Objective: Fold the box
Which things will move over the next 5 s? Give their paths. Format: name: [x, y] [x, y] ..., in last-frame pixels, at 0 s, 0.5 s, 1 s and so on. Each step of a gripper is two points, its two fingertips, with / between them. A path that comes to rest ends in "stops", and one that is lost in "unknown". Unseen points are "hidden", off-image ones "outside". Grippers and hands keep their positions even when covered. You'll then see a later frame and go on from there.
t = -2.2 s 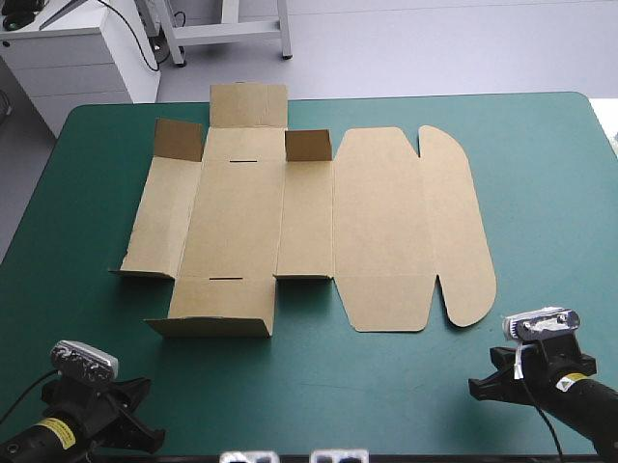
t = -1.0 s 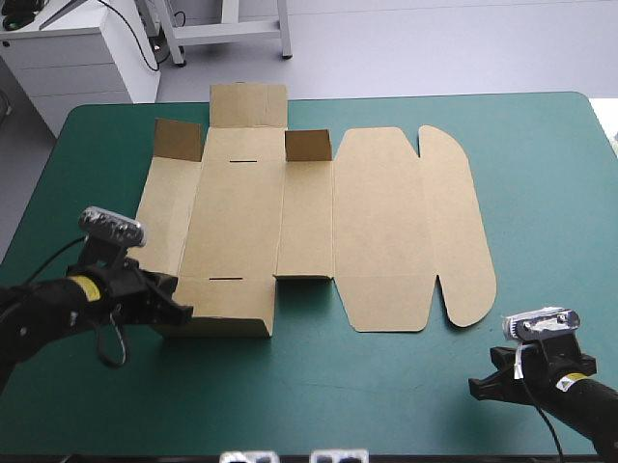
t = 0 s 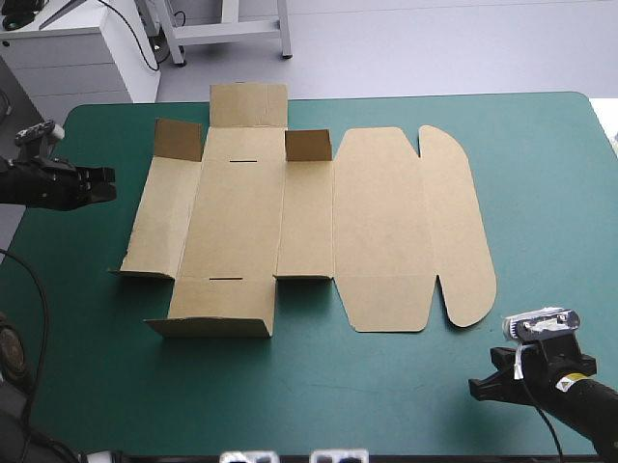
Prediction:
brown cardboard box: [307, 216] [307, 216] [307, 216] [309, 216] [310, 218] [311, 222] [320, 242] [337, 279] [359, 302] [379, 311] [386, 313]
left gripper: [114, 175]/[116, 192] [118, 214]/[97, 230] [150, 219]/[128, 235] [174, 218]/[153, 229] [185, 214]/[167, 221] [183, 205]/[170, 209] [202, 195]/[193, 196] [247, 184]/[241, 181] [295, 184]/[293, 178] [328, 192]/[328, 184] [336, 199]/[336, 191]
right gripper: [470, 384]/[491, 351] [470, 384]/[491, 351] [470, 384]/[491, 351] [470, 383]/[492, 351] [470, 382]/[493, 350] [471, 379]/[493, 348] [471, 378]/[493, 346] [471, 378]/[493, 346] [471, 378]/[493, 346] [476, 363]/[499, 330] [486, 279]/[511, 252]

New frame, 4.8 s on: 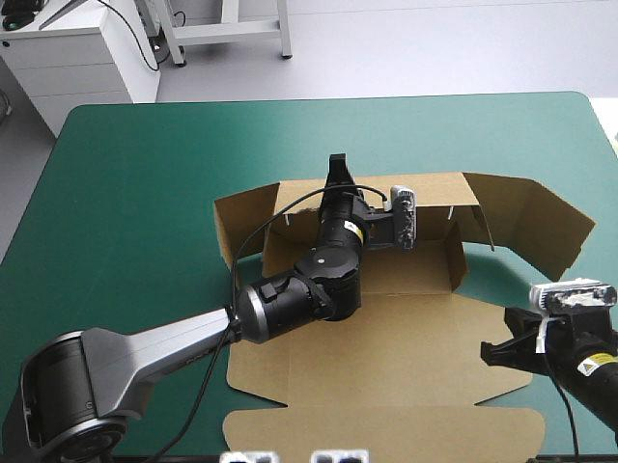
brown cardboard box: [388, 313] [384, 314] [384, 315] [378, 316] [376, 316] [374, 316] stops
right gripper: [482, 347]/[506, 312] [490, 201]/[516, 186] [469, 165]/[491, 175] [466, 181]/[486, 193] [458, 214]/[474, 229] [449, 250]/[462, 268] [440, 285]/[450, 307] [460, 297]/[463, 273] [479, 210]/[494, 190] [461, 193]/[476, 198] [451, 235]/[469, 237]

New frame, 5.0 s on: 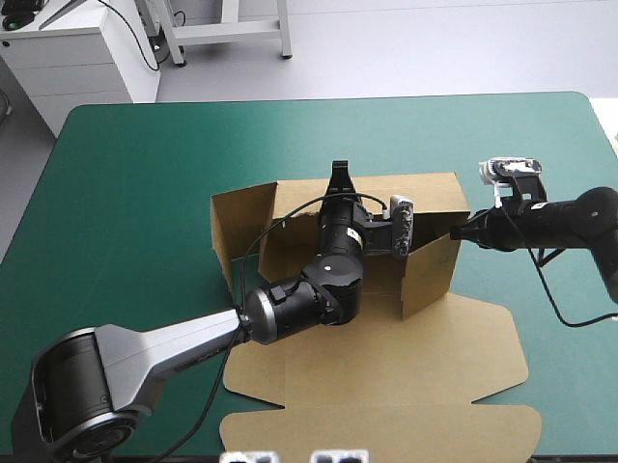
brown cardboard box: [371, 315] [371, 315] [371, 315] [374, 315] [384, 312] [391, 309] [394, 309] [394, 309] [380, 310] [361, 311] [341, 312]
left gripper: [339, 200]/[339, 192] [339, 200]/[339, 192] [339, 200]/[339, 192] [340, 200]/[340, 192] [342, 201]/[342, 193] [343, 203]/[343, 195] [348, 217]/[352, 189] [367, 242]/[375, 209] [299, 221]/[318, 202] [195, 181]/[227, 180] [91, 141]/[136, 157]
right gripper: [451, 233]/[469, 234] [450, 252]/[466, 259] [449, 270]/[463, 283] [438, 253]/[456, 261] [444, 237]/[453, 220] [435, 231]/[449, 215] [431, 227]/[447, 213] [429, 226]/[446, 212] [425, 224]/[443, 215] [419, 222]/[437, 219] [414, 219]/[432, 223]

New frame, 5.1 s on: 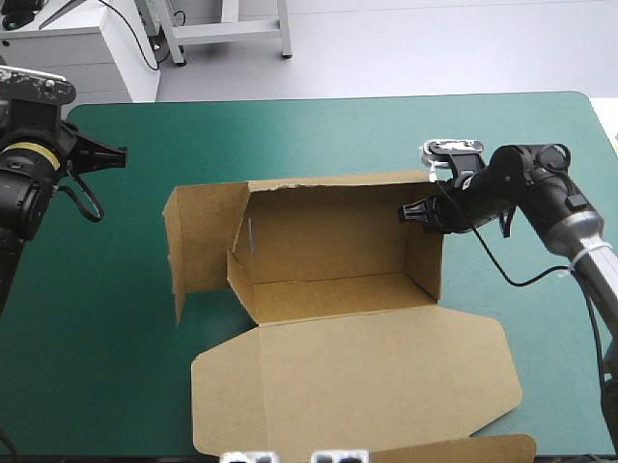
brown cardboard box: [339, 313] [347, 313] [346, 319] [346, 321] [345, 317] [336, 299] [347, 259] [340, 252] [325, 256] [321, 257] [313, 257]
left gripper: [77, 136]/[124, 154] [82, 171]/[125, 186] [92, 181]/[132, 193] [95, 185]/[135, 199] [99, 187]/[141, 200] [95, 186]/[135, 199] [98, 163]/[116, 179] [140, 151]/[146, 159] [178, 148]/[180, 156] [190, 149]/[191, 157] [201, 157]/[202, 166]
right gripper: [413, 219]/[432, 224] [398, 204]/[414, 209] [396, 200]/[420, 198] [404, 205]/[434, 200] [395, 229]/[422, 223] [396, 209]/[413, 207] [425, 170]/[443, 171] [426, 155]/[446, 158] [407, 154]/[428, 157] [395, 154]/[414, 157] [384, 154]/[404, 158]

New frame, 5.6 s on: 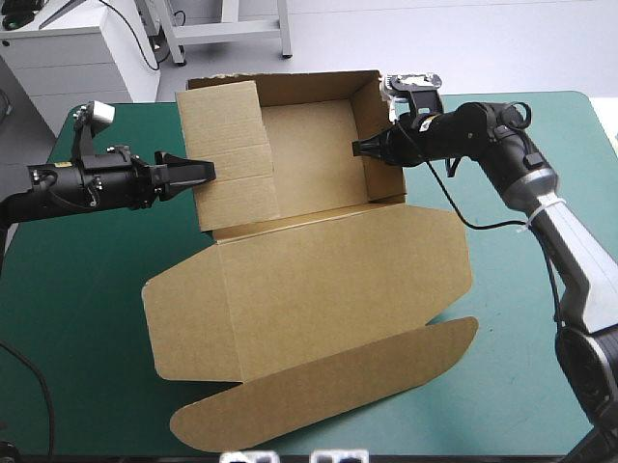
brown cardboard box: [303, 258] [301, 263] [290, 265] [293, 279] [300, 298] [310, 317] [308, 321] [310, 321] [312, 322] stops
left gripper: [213, 166]/[215, 176] [226, 179]/[228, 189] [205, 184]/[189, 195] [203, 200]/[184, 209] [212, 215]/[194, 222] [237, 222]/[221, 225] [241, 228]/[226, 229] [245, 231]/[216, 228] [249, 223]/[199, 216] [228, 191]/[196, 191] [192, 149]/[200, 162]
right gripper: [372, 153]/[391, 158] [363, 165]/[383, 167] [353, 171]/[372, 173] [355, 183]/[374, 185] [366, 201]/[383, 202] [385, 227]/[401, 226] [386, 234]/[403, 233] [386, 233]/[413, 232] [383, 227]/[421, 223] [383, 218]/[424, 213] [385, 210]/[425, 206]

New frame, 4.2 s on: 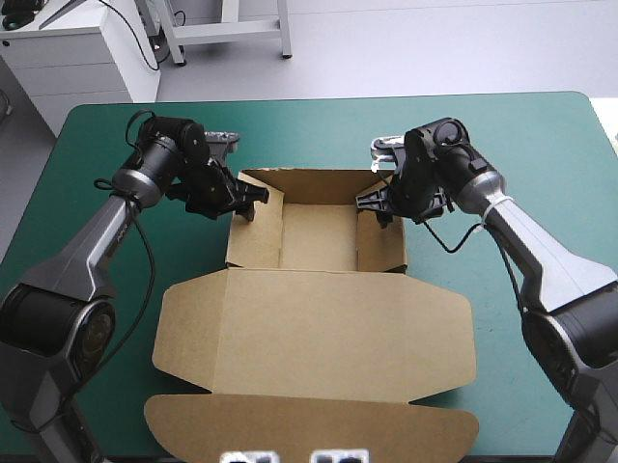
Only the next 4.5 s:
brown cardboard box: [313, 322] [313, 325] [314, 327] [314, 327] [363, 302] [418, 281] [503, 275] [541, 271] stops
left gripper: [250, 217]/[193, 209] [214, 175]/[198, 180] [178, 137]/[201, 155] [141, 223]/[162, 256] [135, 297]/[155, 333] [130, 357]/[150, 396] [131, 357]/[150, 396] [131, 357]/[151, 396] [130, 359]/[149, 403] [133, 373]/[151, 423]
right gripper: [382, 224]/[423, 218] [384, 215]/[424, 211] [385, 207]/[426, 204] [385, 225]/[418, 223] [429, 202]/[453, 200] [464, 182]/[482, 181] outside outside outside [510, 230]/[541, 198]

